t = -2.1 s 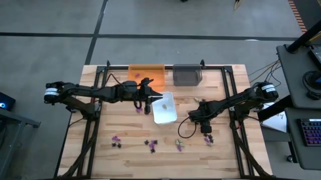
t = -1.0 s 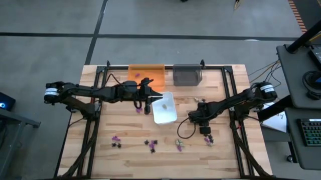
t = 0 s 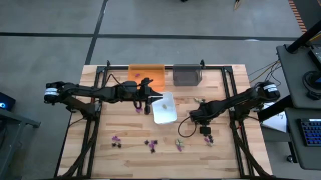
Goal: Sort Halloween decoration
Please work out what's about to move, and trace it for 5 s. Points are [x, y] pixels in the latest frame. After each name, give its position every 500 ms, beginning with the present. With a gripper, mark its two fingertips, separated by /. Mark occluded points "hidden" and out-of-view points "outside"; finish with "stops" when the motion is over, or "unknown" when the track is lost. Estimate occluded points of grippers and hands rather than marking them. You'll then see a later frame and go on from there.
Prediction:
robot's right gripper: [202, 122]/[202, 122] [202, 120]/[202, 120] [203, 119]/[204, 118] [200, 121]/[201, 116] [196, 119]/[200, 116] [202, 124]/[204, 123] [202, 122]/[202, 122] [204, 117]/[204, 117] [202, 121]/[202, 121] [201, 120]/[201, 115] [201, 122]/[201, 115]

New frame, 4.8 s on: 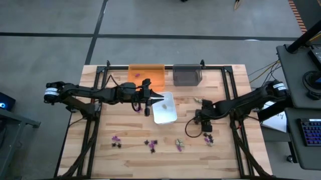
robot's right gripper: [201, 121]/[201, 114] [201, 122]/[201, 115] [200, 122]/[200, 115] [200, 122]/[199, 115] [200, 122]/[199, 115] [201, 122]/[200, 118] [200, 122]/[200, 120] [200, 121]/[200, 121] [198, 118]/[198, 118] [198, 117]/[198, 117] [196, 110]/[196, 110]

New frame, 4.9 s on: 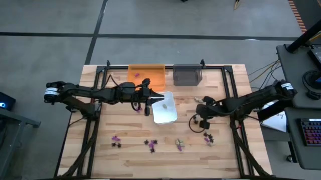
robot's left gripper: [164, 97]/[164, 99] [164, 97]/[164, 98] [164, 97]/[164, 99] [163, 98]/[164, 99] [163, 98]/[164, 99] [163, 98]/[163, 100] [159, 106]/[159, 108] [144, 120]/[144, 122] [130, 133]/[130, 134] [125, 139]/[124, 141] [118, 139]/[118, 140]
robot's right gripper: [197, 113]/[197, 113] [188, 91]/[188, 91] [182, 75]/[182, 75] [182, 76]/[182, 76] [180, 77]/[181, 75] [180, 76]/[181, 73] [178, 83]/[179, 81] [180, 99]/[180, 98] [179, 113]/[179, 111] [179, 121]/[178, 119] [178, 120]/[177, 119]

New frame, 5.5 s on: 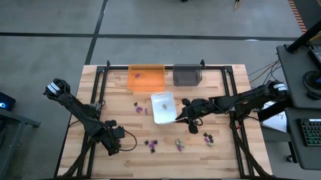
robot's left gripper: [119, 137]/[119, 142] [118, 137]/[118, 141] [118, 136]/[119, 141] [119, 137]/[119, 140] [119, 138]/[119, 139] [120, 140]/[120, 140] [126, 132]/[126, 132] [134, 112]/[134, 112] [139, 85]/[139, 85] [145, 72]/[145, 72] [145, 79]/[145, 79]

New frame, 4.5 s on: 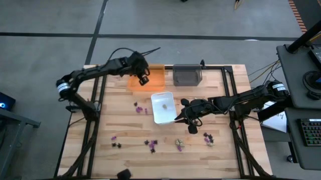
robot's left gripper: [145, 72]/[145, 72] [145, 79]/[145, 79] [145, 83]/[145, 83] [146, 81]/[146, 82] [146, 80]/[146, 82] [149, 73]/[149, 75] [155, 84]/[155, 85] [156, 100]/[156, 101] [158, 110]/[158, 111] stops
robot's right gripper: [175, 122]/[175, 120] [176, 122]/[175, 120] [176, 122]/[175, 120] [175, 121]/[175, 119] [175, 121]/[175, 119] [172, 111]/[172, 109] [180, 108]/[181, 107] [191, 120]/[192, 119] [190, 131]/[190, 129] [184, 136]/[184, 135] [183, 140]/[183, 138]

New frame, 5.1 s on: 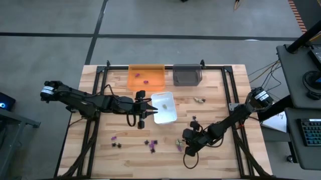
robot's right gripper: [183, 140]/[183, 138] [181, 141]/[182, 135] [180, 141]/[181, 136] [180, 140]/[181, 136] [181, 138]/[181, 137] [182, 135]/[182, 135] [187, 132]/[188, 130] stops

